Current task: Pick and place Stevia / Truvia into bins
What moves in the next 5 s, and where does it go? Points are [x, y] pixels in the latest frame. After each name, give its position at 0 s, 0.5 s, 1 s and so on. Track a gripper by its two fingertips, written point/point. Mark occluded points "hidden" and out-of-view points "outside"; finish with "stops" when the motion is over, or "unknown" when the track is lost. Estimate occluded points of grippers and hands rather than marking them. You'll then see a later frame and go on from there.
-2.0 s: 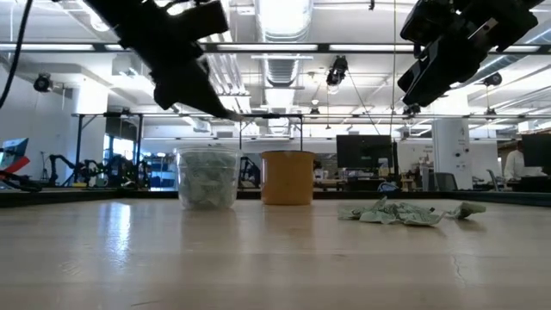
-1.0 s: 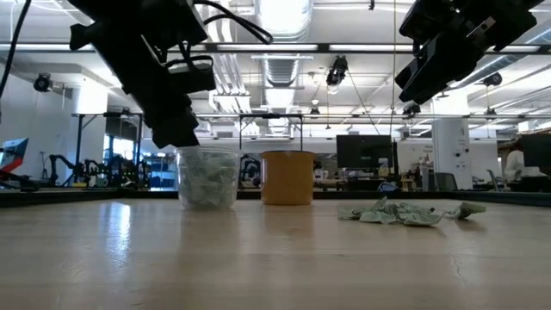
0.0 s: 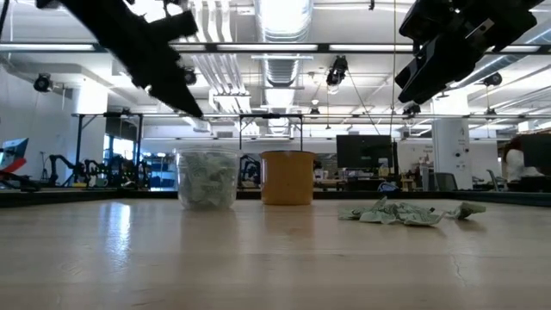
green sweetener packet: [413, 209] [413, 209] [413, 209] [412, 209] [411, 208] [411, 209] [413, 209] [406, 202] [364, 169] [320, 114] [276, 114]
robot's left gripper: [196, 113]/[200, 116] [186, 77]/[186, 76] [186, 77]/[185, 76] [186, 76]/[185, 76] [186, 76]/[186, 75] [187, 76]/[187, 75] [187, 75]/[187, 75] [187, 75]/[187, 74] [188, 74]/[187, 73] [183, 78]/[181, 78] [169, 78]/[166, 79]
robot's right gripper: [406, 97]/[402, 100] [417, 165]/[413, 166] [401, 196]/[396, 197] [405, 202]/[400, 203] [402, 197]/[396, 197] [407, 206]/[402, 205] [411, 213]/[409, 212] [407, 209]/[407, 209] [362, 163]/[362, 163] [322, 108]/[322, 108] [288, 78]/[288, 78]

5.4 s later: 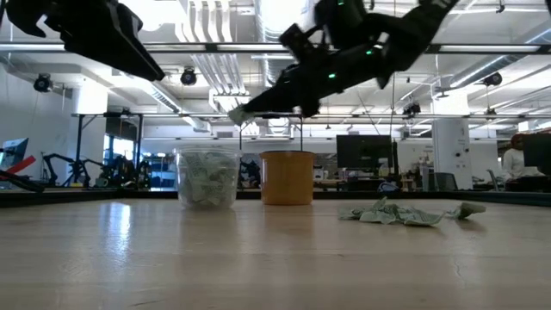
green sweetener packet: [240, 115] [219, 146] [216, 153] [217, 153] [217, 152] [217, 152] [217, 152] [217, 152] [217, 152] hidden [217, 152]
green sweetener packet: [465, 210] [465, 210] [465, 210] [465, 210] [465, 210] [465, 210] [406, 209] [331, 208] [316, 208] stops
green sweetener packet: [380, 214] [380, 214] [380, 214] [380, 214] [380, 214] [380, 214] [362, 216] [340, 218] stops
green sweetener packet: [418, 218] [418, 218] [418, 218] [418, 218] [418, 218] [418, 218] [411, 218] [402, 218] stops
robot's left gripper: [161, 76]/[156, 77] [159, 72]/[153, 72] [159, 70]/[153, 70] [168, 77]/[163, 76] [230, 53]/[226, 55] [245, 72]/[241, 76] [244, 73]/[241, 77] [239, 82]/[235, 87] [248, 126]/[246, 134] [305, 162]/[307, 173] [319, 188]/[322, 199]
robot's right gripper: [247, 108]/[247, 108] [220, 141]/[220, 141] [231, 143]/[232, 141] [311, 130]/[305, 133] [424, 176]/[414, 179] [482, 199]/[473, 201] [445, 212]/[436, 213] [350, 201]/[344, 199] [354, 181]/[350, 180] [404, 179]/[400, 178] [410, 167]/[406, 167]

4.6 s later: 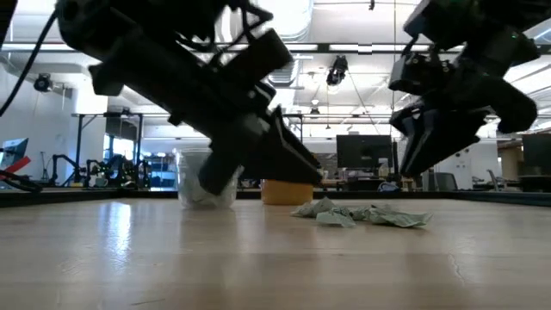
green sweetener packet: [316, 208] [317, 208] [316, 205] [292, 170] [238, 121] [203, 123] [201, 133] [205, 148] [204, 153] stops
robot's left gripper: [314, 167]/[316, 179] [318, 189]/[321, 200] [320, 206]/[322, 213] [304, 169]/[304, 169] [237, 119]/[237, 119] [207, 113]/[207, 113] [209, 129]/[209, 129] [209, 133]/[211, 133] [210, 116]/[212, 112] [208, 104]/[206, 97] [208, 105]/[205, 98]
robot's right gripper: [408, 176]/[404, 176] [410, 167]/[406, 167] [409, 167]/[405, 167] [410, 168]/[406, 168] [410, 169]/[406, 169] [405, 165]/[401, 165] [404, 165]/[401, 165] [405, 166]/[401, 166] [418, 159]/[412, 160] [406, 189]/[398, 188] [390, 218]/[383, 215]

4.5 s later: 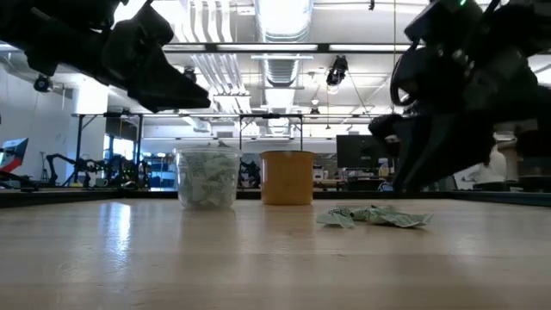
green sweetener packet: [365, 214] [365, 214] [365, 214] [365, 213] [362, 212] [347, 194] [310, 125] [272, 100] [234, 111] [212, 145] [207, 142]
green sweetener packet: [336, 218] [336, 218] [336, 218] [335, 218] [331, 218] [321, 219] stops
robot's left gripper: [208, 104]/[206, 97] [208, 105]/[205, 98] [207, 106]/[204, 99] [207, 106]/[204, 100] [207, 107]/[204, 100] [206, 107]/[204, 101] [207, 104]/[204, 98] [179, 78]/[171, 68] [168, 64]/[157, 52] [165, 59]/[153, 46] [165, 58]/[152, 45]
robot's right gripper: [406, 189]/[398, 188] [390, 218]/[383, 215] [397, 219]/[377, 211] [385, 223]/[362, 213] [374, 223]/[365, 219] [357, 203]/[357, 203] [329, 135]/[329, 135] [290, 109]/[290, 109] [231, 114]/[231, 114] [226, 150]/[226, 150] [223, 144]/[224, 142]

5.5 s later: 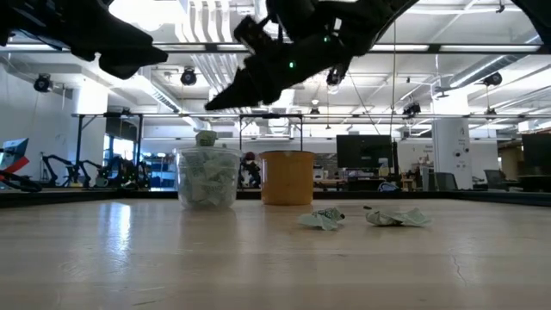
green sweetener packet: [207, 142] [206, 145] [205, 156] stops
green sweetener packet: [321, 219] [321, 219] [321, 219] [321, 219] [321, 219] [321, 219] [321, 219] [321, 219] [314, 207] [273, 147] [235, 116]
robot's left gripper: [164, 56]/[152, 43] [150, 27]/[133, 11] [148, 26]/[130, 10] [148, 28]/[130, 12] [176, 48]/[159, 35] [257, 70]/[241, 71] [328, 176]/[323, 189] [321, 199]/[321, 205] [306, 220]/[305, 226] [298, 181]/[298, 182] [202, 115]/[202, 116]
robot's right gripper: [208, 106]/[209, 106] [203, 128]/[204, 128] [198, 148]/[199, 148] [205, 128]/[205, 128] [301, 110]/[300, 111] [400, 130]/[398, 130] [407, 118]/[405, 119] [402, 116]/[400, 117] [401, 115]/[399, 116] [400, 115]/[399, 116] [393, 108]/[392, 109]

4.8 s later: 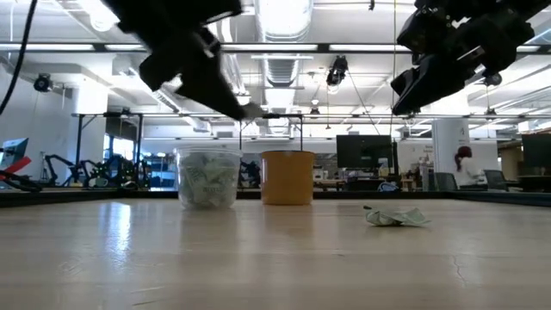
green sweetener packet: [248, 111] [217, 125] [198, 139] [198, 145] stops
green sweetener packet: [398, 218] [398, 218] [398, 218] [398, 218] [398, 218] [398, 218] [398, 218] [397, 218] [353, 185] [306, 171] [259, 158]
robot's left gripper: [245, 119]/[245, 119] [181, 130]/[181, 130] [195, 139]/[195, 140] [187, 134]/[190, 138] [176, 115]/[178, 114] [175, 116]/[177, 116] [174, 116]/[175, 116] [174, 117]/[175, 116] [174, 117]/[175, 116] [174, 117]/[175, 116] [174, 110]/[175, 109]
robot's right gripper: [398, 113]/[396, 114] [388, 102]/[387, 103] [387, 101]/[385, 102] [387, 101]/[386, 101] [399, 104]/[396, 106] [405, 172]/[395, 175] [421, 201]/[397, 206] [418, 221]/[399, 224] [374, 196]/[374, 196] [270, 112]/[270, 112] [243, 121]/[243, 121]

